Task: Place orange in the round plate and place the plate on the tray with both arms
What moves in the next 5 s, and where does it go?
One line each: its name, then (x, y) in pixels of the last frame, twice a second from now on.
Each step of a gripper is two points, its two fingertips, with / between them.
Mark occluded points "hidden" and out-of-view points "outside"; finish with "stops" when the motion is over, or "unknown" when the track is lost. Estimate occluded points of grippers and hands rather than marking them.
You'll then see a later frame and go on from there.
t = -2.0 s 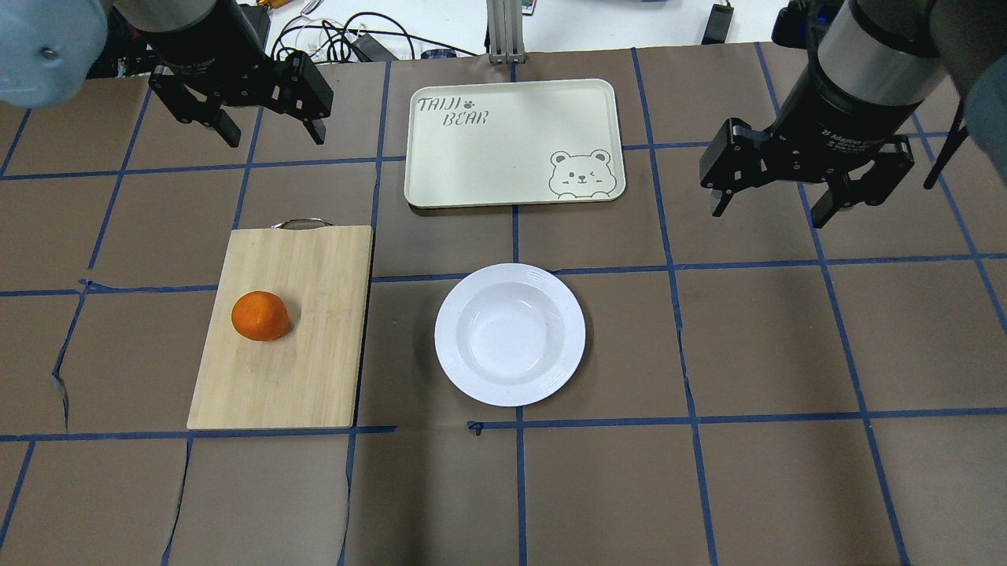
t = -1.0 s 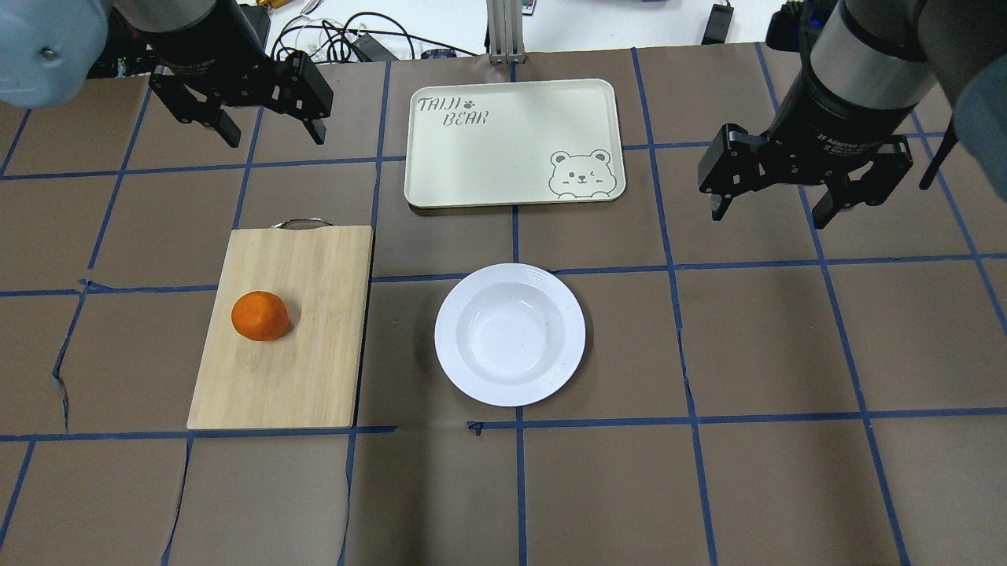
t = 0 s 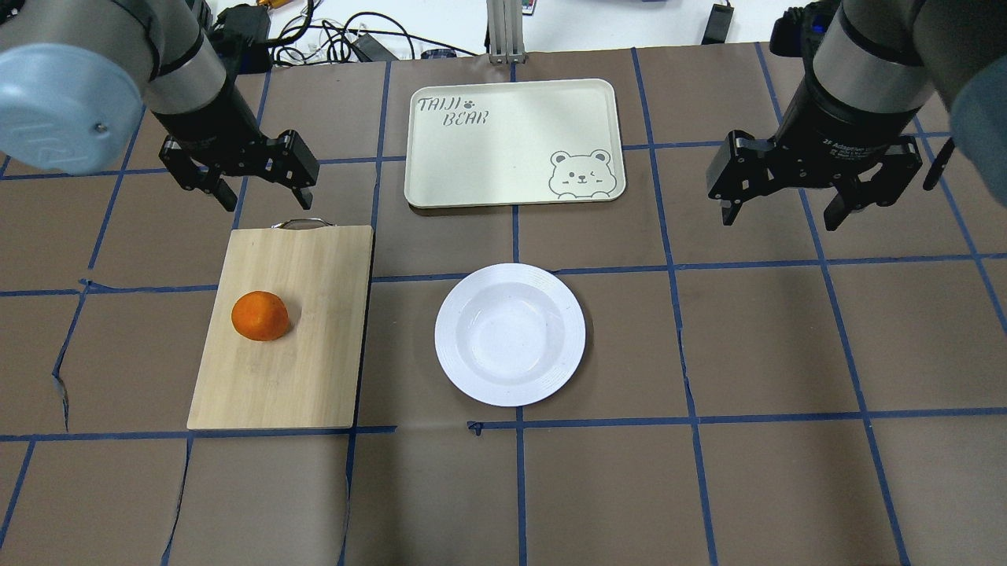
orange: (260, 316) (260, 316) (260, 316) (258, 312) (282, 248) (384, 235) (486, 292) (496, 313) (507, 335) (511, 344) (511, 344)
robot's left gripper: (236, 206)/(305, 203) (218, 280)/(280, 279) (227, 315)/(284, 318) (237, 314)/(281, 318) (257, 253)/(301, 249) (365, 234)/(410, 225) (462, 298)/(509, 293) (483, 345)/(528, 340) (478, 332)/(536, 325) (398, 245)/(466, 232) (299, 196)/(375, 187)
robot's right gripper: (730, 217)/(823, 223) (731, 219)/(823, 224) (731, 220)/(824, 225) (731, 221)/(823, 226) (734, 222)/(827, 226) (737, 219)/(830, 224) (738, 220)/(831, 224) (739, 222)/(831, 227) (738, 221)/(831, 226) (749, 215)/(839, 223) (758, 210)/(842, 218)

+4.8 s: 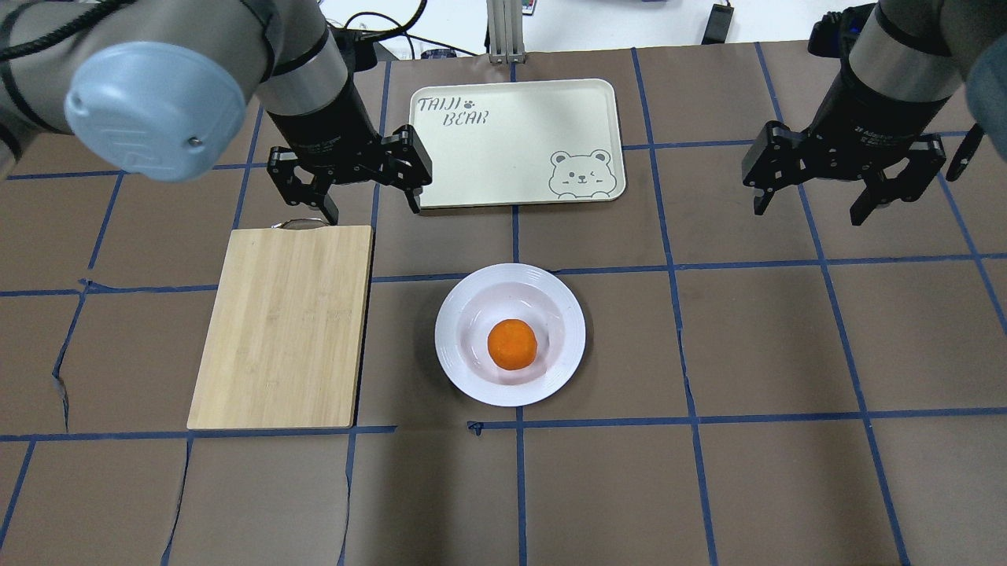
orange: (511, 344) (511, 344) (511, 344) (511, 344) (511, 344) (511, 344) (511, 344) (511, 344) (510, 344) (500, 341) (470, 303)
white round plate: (510, 333) (510, 333) (510, 333) (510, 333) (510, 333) (510, 333) (510, 333) (510, 333) (508, 333) (499, 333) (496, 318)
robot's left gripper: (339, 218)/(414, 206) (272, 169)/(349, 160) (261, 158)/(339, 149) (258, 157)/(335, 148) (257, 160)/(334, 150) (247, 163)/(326, 156) stops
robot's right gripper: (761, 209)/(849, 219) (750, 208)/(832, 216) (680, 207)/(745, 222) (624, 225)/(674, 241) (591, 247)/(632, 266) (574, 273)/(610, 295) (555, 293)/(592, 314) (540, 304)/(575, 321) (538, 310)/(564, 321) (541, 317)/(550, 321) (542, 308)/(546, 310)

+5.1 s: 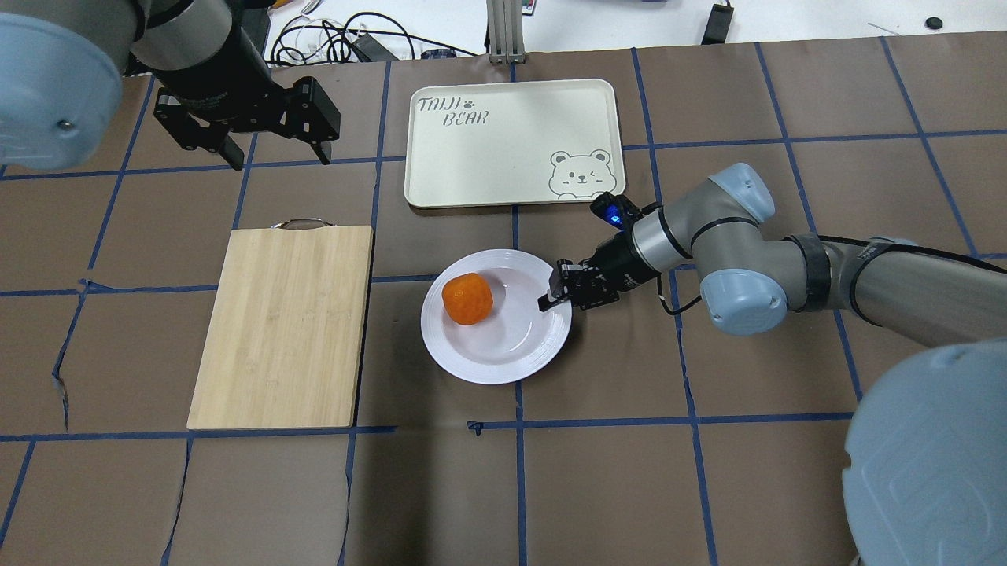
orange: (467, 299) (471, 245) (476, 191) (480, 137) (487, 130) stops
white round plate: (496, 316) (498, 259) (500, 203) (502, 146) (506, 133) stops
robot's right gripper: (542, 305)/(546, 306) (537, 257)/(541, 259) (541, 206)/(545, 208) (547, 146)/(551, 149) (547, 133)/(551, 136) (548, 139)/(553, 143) (553, 111)/(580, 134) (591, 94)/(638, 121) (648, 145)/(712, 165) (684, 189)/(761, 205) (686, 202)/(769, 215)

